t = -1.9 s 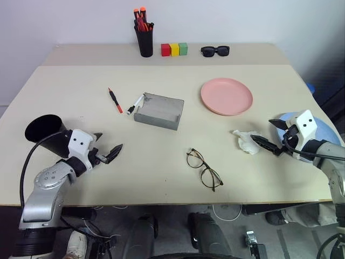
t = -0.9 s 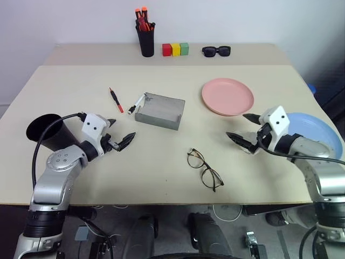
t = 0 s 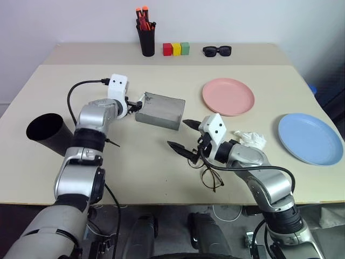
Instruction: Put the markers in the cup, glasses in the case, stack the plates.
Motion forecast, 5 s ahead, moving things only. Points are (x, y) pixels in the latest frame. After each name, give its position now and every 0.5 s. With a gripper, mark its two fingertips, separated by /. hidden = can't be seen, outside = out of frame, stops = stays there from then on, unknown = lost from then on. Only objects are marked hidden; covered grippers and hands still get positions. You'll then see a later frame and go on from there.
white marker with black cap: (137, 104) (135, 105) (136, 99) (140, 108) (140, 116) (139, 115) (139, 115) (137, 114) hidden (136, 114) (130, 113)
gray glasses case: (160, 111) (157, 113) (154, 107) (159, 116) (160, 127) (159, 127) (158, 126) (153, 124) (152, 122) (158, 125) (151, 124)
left gripper: (126, 100)/(141, 105) (128, 103)/(139, 109) (127, 101)/(136, 105) (131, 109)/(141, 114) (135, 117)/(146, 122) (134, 115)/(143, 119) (133, 115)/(143, 120) (129, 117)/(139, 121) (135, 117)/(146, 121) (136, 115)/(146, 120) (126, 117)/(136, 121)
right gripper: (182, 120)/(167, 141) (180, 121)/(165, 142) (179, 121)/(164, 142) (177, 123)/(162, 145) (175, 122)/(161, 146) stops

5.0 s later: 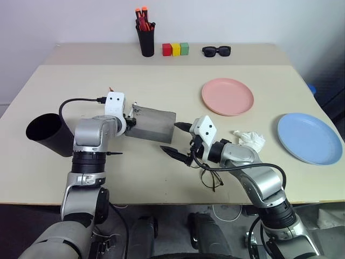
white marker with black cap: (130, 113) hidden hidden (139, 114) (133, 112) (142, 98) (150, 118) (151, 119) (152, 119) (152, 120) (150, 124)
gray glasses case: (151, 124) (158, 125) (159, 125) (159, 125) (152, 124) (160, 122) (160, 125) (167, 125) (174, 125) stops
left gripper: (126, 117)/(136, 121) (144, 118)/(154, 122) (139, 117)/(148, 121) (134, 116)/(142, 119) (128, 115)/(134, 118) (136, 104)/(140, 106) (146, 114)/(147, 117) (145, 115)/(147, 118) (145, 116)/(147, 119) (147, 117)/(148, 121) (144, 122)/(144, 126)

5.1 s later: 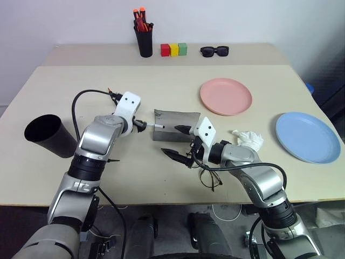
white marker with black cap: (150, 125) (151, 124) (151, 124) (148, 122) (143, 90) (14, 52) hidden hidden hidden hidden hidden
left gripper: (144, 123)/(143, 127) (136, 118)/(146, 131) (149, 115)/(156, 129) (146, 121)/(149, 125) (142, 91)/(146, 93) (11, 56)/(20, 53) (5, 76)/(17, 70) (10, 85)/(30, 75) (28, 62)/(63, 56) (57, 76)/(83, 72) (87, 90)/(103, 88)
right gripper: (174, 127)/(161, 148) (174, 127)/(160, 148) (177, 126)/(165, 149) (200, 121)/(187, 144) (198, 119)/(185, 141) (174, 94)/(160, 118) (170, 93)/(155, 116) (167, 97)/(153, 120) (167, 98)/(153, 120) (169, 100)/(154, 122) (171, 102)/(155, 123)

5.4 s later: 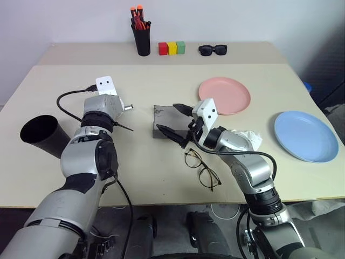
red and black marker: hidden hidden (121, 124) (113, 92) (49, 86) (17, 103) (33, 113) (48, 123) (51, 125) stops
gray glasses case: (179, 122) (179, 122) (179, 122) (179, 122) (179, 122) (179, 122) (179, 122) (179, 122) (179, 122) (168, 119) (157, 151)
left gripper: (111, 101)/(119, 101) (115, 116)/(122, 115) (117, 121)/(122, 120) (109, 86)/(112, 85) (46, 83)/(50, 82) (32, 101)/(37, 101) (86, 104)/(94, 110) (141, 106)/(152, 119) (169, 126)/(173, 141) (161, 129)/(163, 133) (149, 159)/(148, 168)
right gripper: (172, 104)/(156, 125) (172, 106)/(157, 127) (172, 107)/(156, 128) (170, 109)/(155, 130) (164, 116)/(152, 140) (162, 120)/(153, 147) (173, 119)/(164, 145) (185, 119)/(175, 143) (210, 125)/(197, 148) (217, 132)/(203, 153) (210, 140)/(198, 160)

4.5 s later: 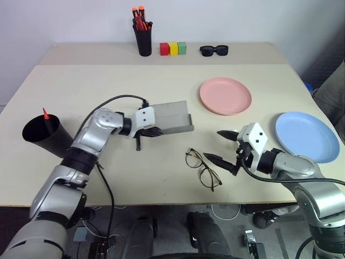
gray glasses case: (168, 119) (157, 151) (157, 151) (156, 151) (156, 152) (156, 152) (156, 153) (156, 153) (155, 153) (153, 164) (152, 169)
round-framed eyeglasses: (205, 169) (205, 169) (206, 168) (207, 166) (202, 158) (182, 156) (163, 153) (155, 152) (155, 153) hidden hidden
left gripper: (161, 129)/(163, 133) (149, 159)/(148, 168) (148, 159)/(149, 173) (147, 158)/(150, 177) (139, 157)/(146, 177) (127, 156)/(136, 174) (114, 156)/(126, 171) (130, 132)/(137, 140) (153, 119)/(156, 122) (153, 145)/(155, 149) (153, 154)/(155, 159)
right gripper: (217, 132)/(203, 153) (210, 140)/(198, 160) (209, 147)/(201, 161) (208, 154)/(204, 161) (203, 152)/(201, 155) (186, 150)/(184, 153) (169, 149)/(167, 152) (172, 136)/(166, 152) (194, 134)/(185, 158) (203, 130)/(192, 153) (215, 120)/(204, 137)

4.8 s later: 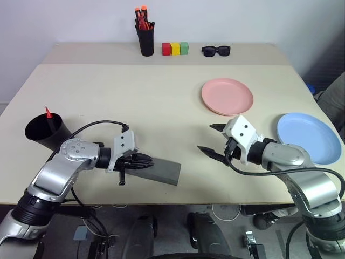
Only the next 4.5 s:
pink plate: (227, 97) (227, 97) (249, 103) (285, 113) (315, 127) (314, 131) (312, 135) stops
crumpled white tissue: (250, 142) (250, 142) (250, 142) (250, 142) (250, 142) (258, 138) (266, 135) (282, 132) (306, 130) (307, 130)
left gripper: (153, 159)/(154, 164) (155, 146)/(157, 151) (164, 142)/(166, 147) (178, 144)/(180, 149) (187, 146)/(189, 151) (187, 145)/(189, 150) (187, 145)/(189, 150) (187, 143)/(189, 147) (174, 135)/(176, 139) (125, 122)/(129, 125)
right gripper: (209, 126)/(197, 146) (224, 111)/(215, 123) (246, 113)/(239, 120) (274, 124)/(268, 131) (296, 137)/(293, 144) (287, 136)/(283, 141) (278, 134)/(274, 139) (283, 129)/(277, 136) (293, 118)/(281, 130) (240, 107)/(225, 124)

